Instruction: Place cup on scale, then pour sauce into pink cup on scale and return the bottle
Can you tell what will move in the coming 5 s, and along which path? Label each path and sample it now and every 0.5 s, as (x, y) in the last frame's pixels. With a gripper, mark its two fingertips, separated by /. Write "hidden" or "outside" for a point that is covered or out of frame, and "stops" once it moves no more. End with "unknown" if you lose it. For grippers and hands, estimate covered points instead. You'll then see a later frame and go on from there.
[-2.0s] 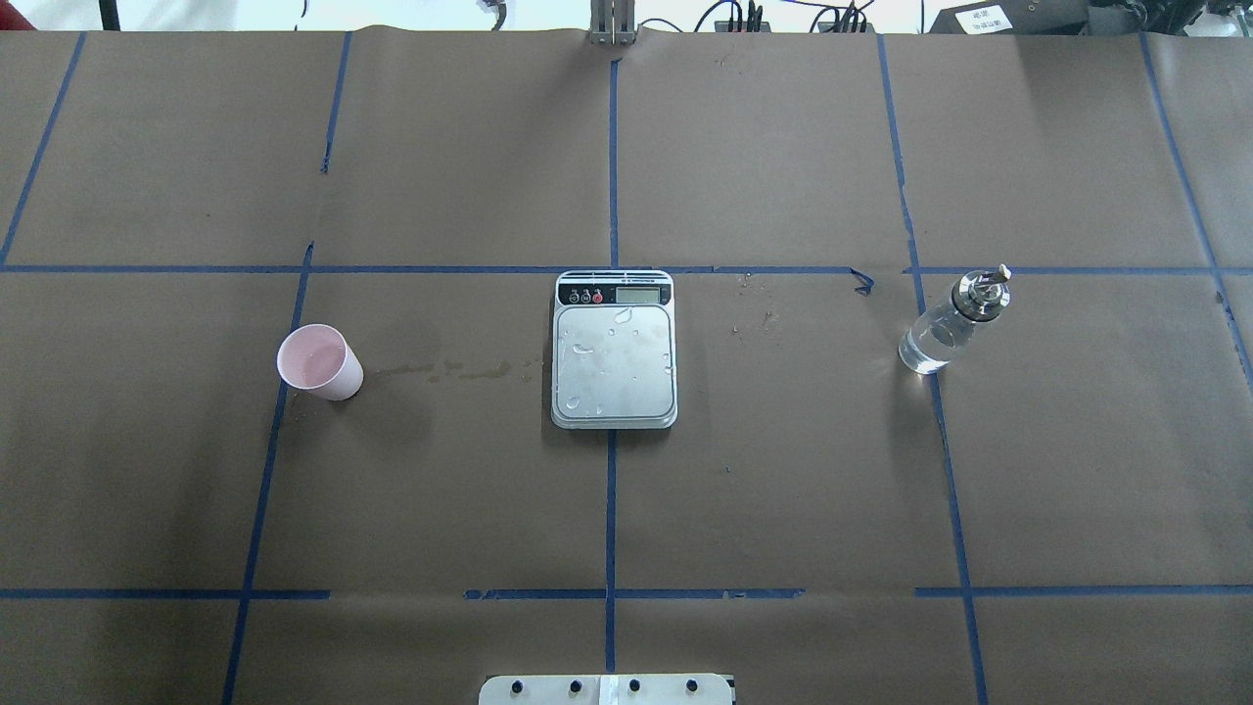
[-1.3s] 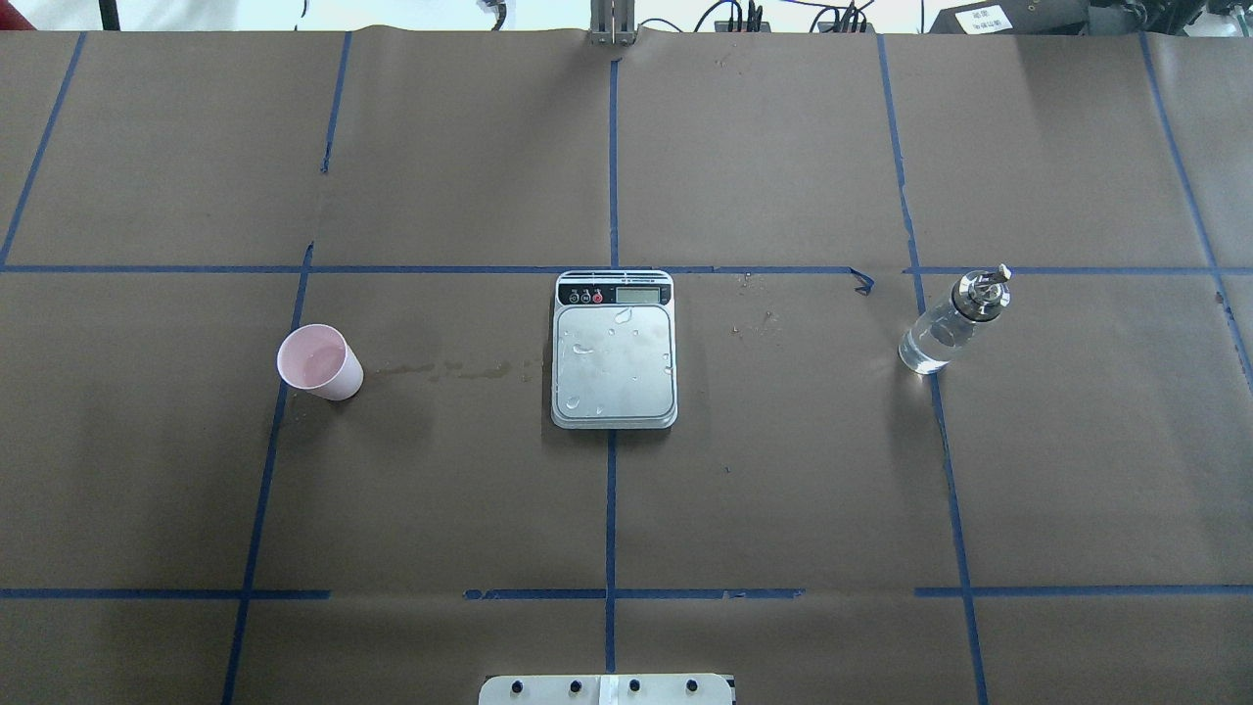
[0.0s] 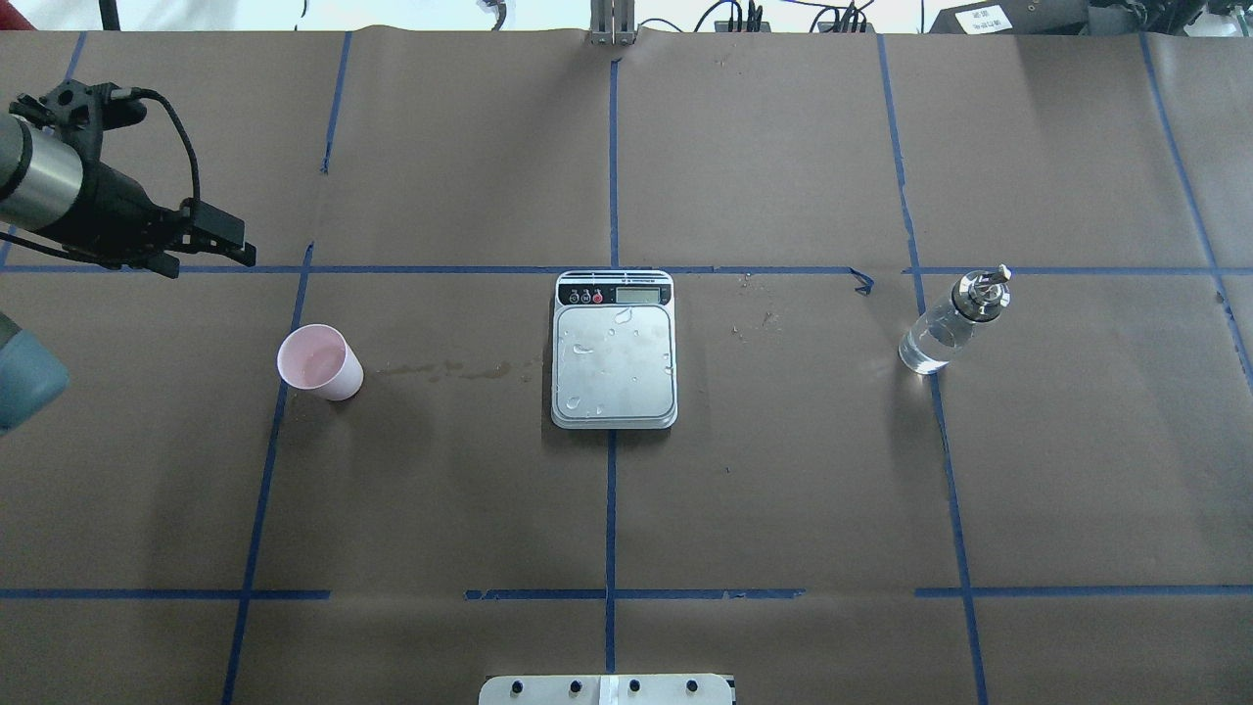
pink plastic cup: (321, 362) (321, 362) (321, 362) (321, 362) (323, 356) (446, 311) (580, 325) (611, 334) stops
robot's left gripper: (180, 269)/(251, 259) (214, 334)/(286, 325) (235, 363)/(305, 356) (264, 372)/(314, 368) (297, 362)/(299, 362) (390, 308)/(392, 308) (540, 332)/(543, 331) (580, 342)/(583, 342) (581, 350)/(584, 349) (579, 351)/(601, 343) (535, 315)/(616, 290)

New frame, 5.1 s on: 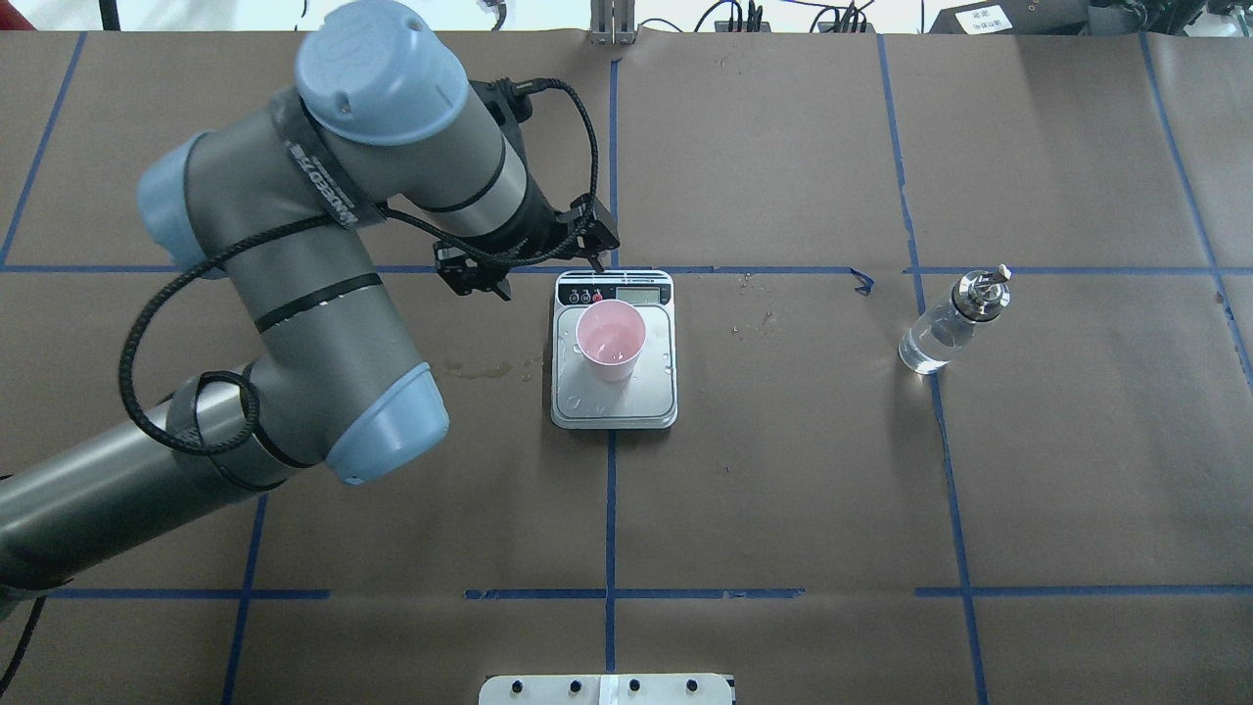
clear bottle with metal spout: (952, 325) (952, 325) (952, 325) (952, 325) (952, 325) (951, 325) (950, 322) (946, 313) (936, 292) (906, 260) (853, 258)
robot's left gripper: (511, 291)/(595, 267) (349, 192)/(438, 170) (181, 138)/(274, 134) outside/(91, 145) outside/(12, 141) outside/(9, 142) outside/(11, 142) outside/(14, 140) outside/(15, 140) outside outside
robot's right gripper: outside (1226, 264)/outside (1056, 321)/(1150, 344) (963, 336)/(1052, 355) (912, 325)/(991, 336) (910, 322)/(986, 331) (900, 306)/(976, 313) (907, 295)/(977, 302) (908, 269)/(965, 270) (869, 247)/(930, 239) (817, 238)/(877, 215)

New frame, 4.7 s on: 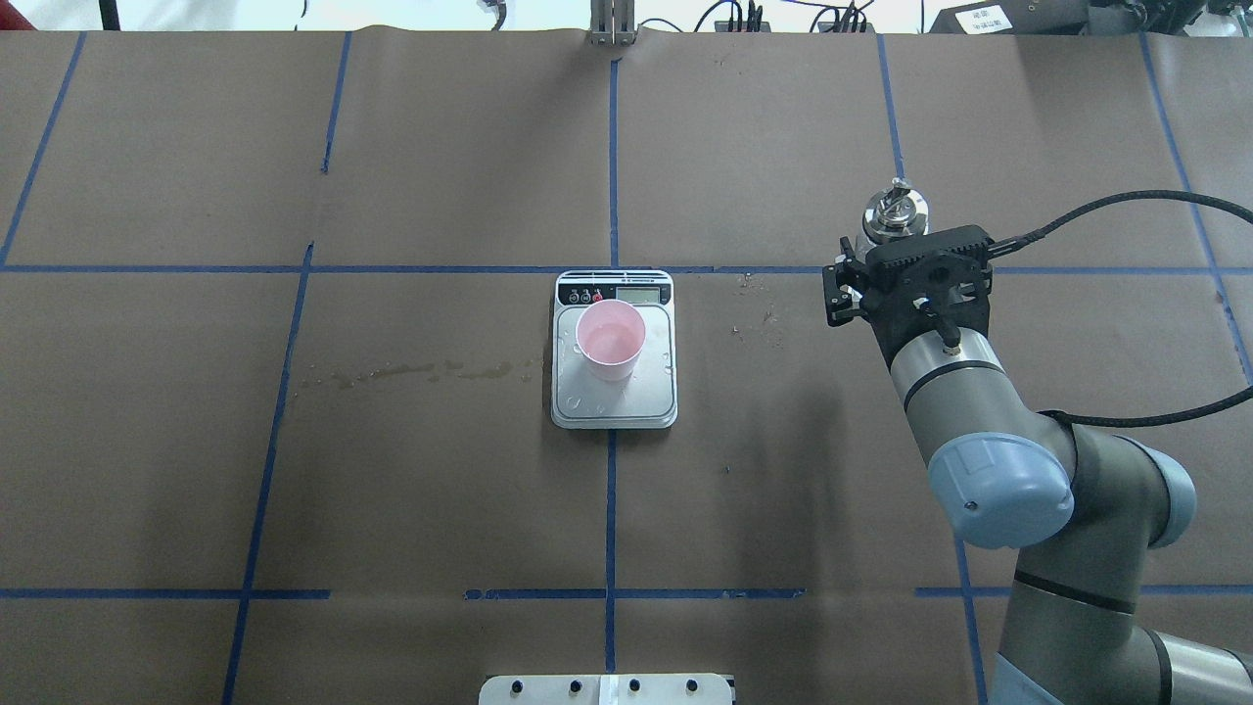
clear bottle with metal spout: (883, 249) (830, 264) (805, 293) (784, 298) (765, 272) (761, 269) (755, 270) (748, 271) (747, 263) (744, 267) (734, 283)
robot's right gripper: (847, 242)/(909, 227) (800, 255)/(856, 228) (784, 293)/(821, 260) (772, 294)/(794, 259) (758, 267)/(772, 231) (764, 257)/(770, 220) (751, 274)/(752, 240) (751, 265)/(740, 233) (757, 251)/(738, 219) (747, 262)/(741, 229) (727, 281)/(739, 247)

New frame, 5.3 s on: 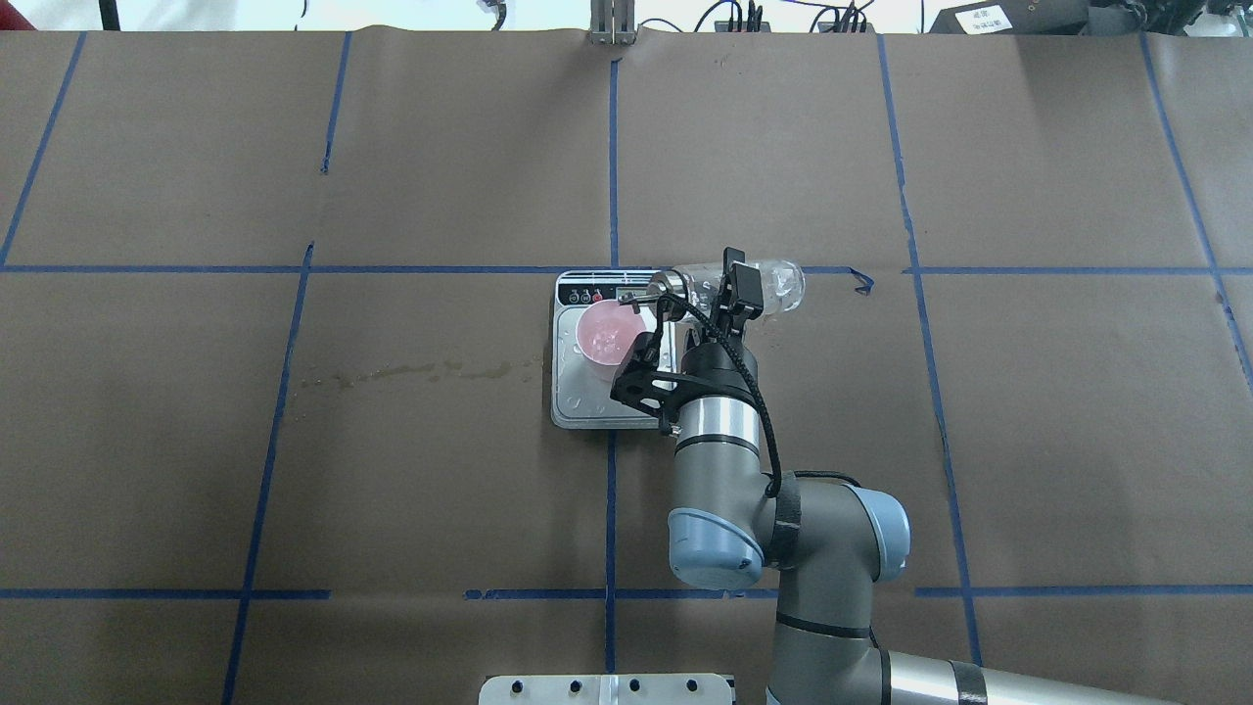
clear bottle with metal spout: (722, 290) (733, 274) (805, 285) (888, 299) (948, 311) (952, 315) (954, 318) (958, 322) (960, 328) stops
robot's right gripper: (710, 285)/(733, 251) (716, 273)/(760, 240) (831, 263)/(889, 243) (905, 281)/(965, 279) (919, 293)/(976, 297) (924, 296)/(980, 302) (928, 300)/(983, 307) (934, 303)/(987, 312) (936, 305)/(990, 314) (925, 307)/(1003, 319) (948, 323)/(1029, 334)

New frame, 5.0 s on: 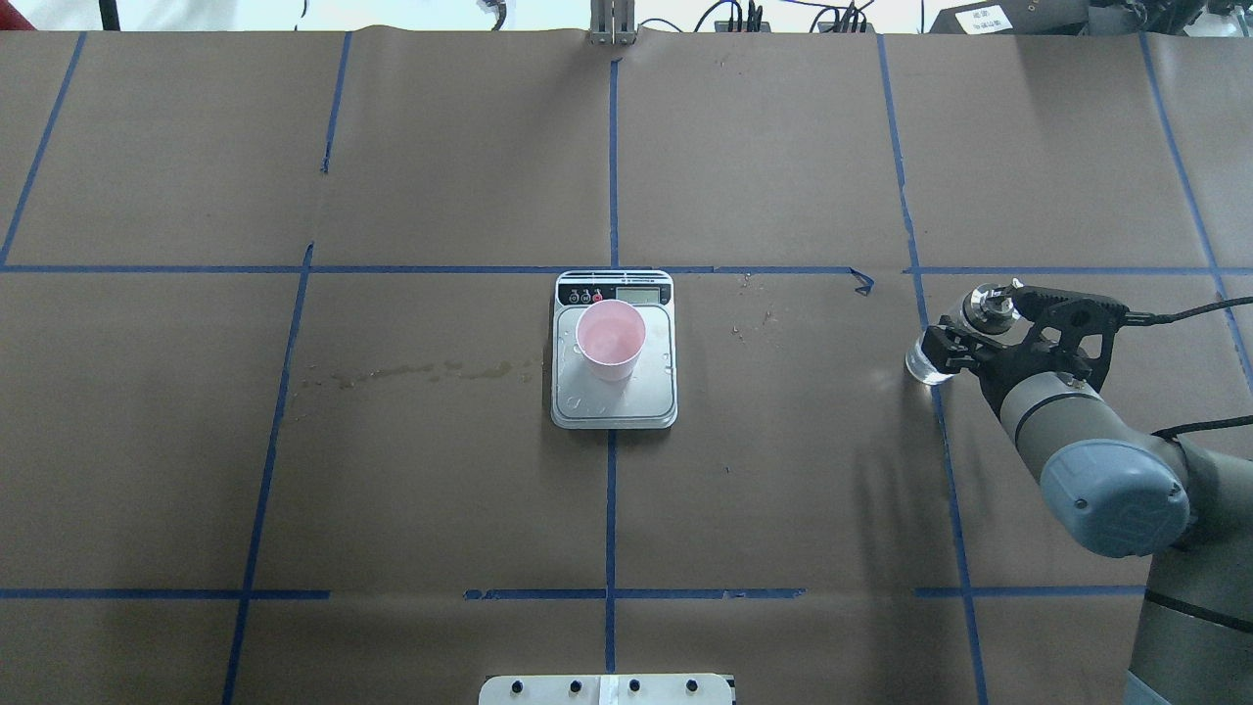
robot's right gripper: (948, 323)/(1029, 334) (949, 344)/(1029, 356) (965, 360)/(1050, 378) (977, 390)/(1072, 414) (1083, 335)/(1197, 343) outside outside outside outside outside outside

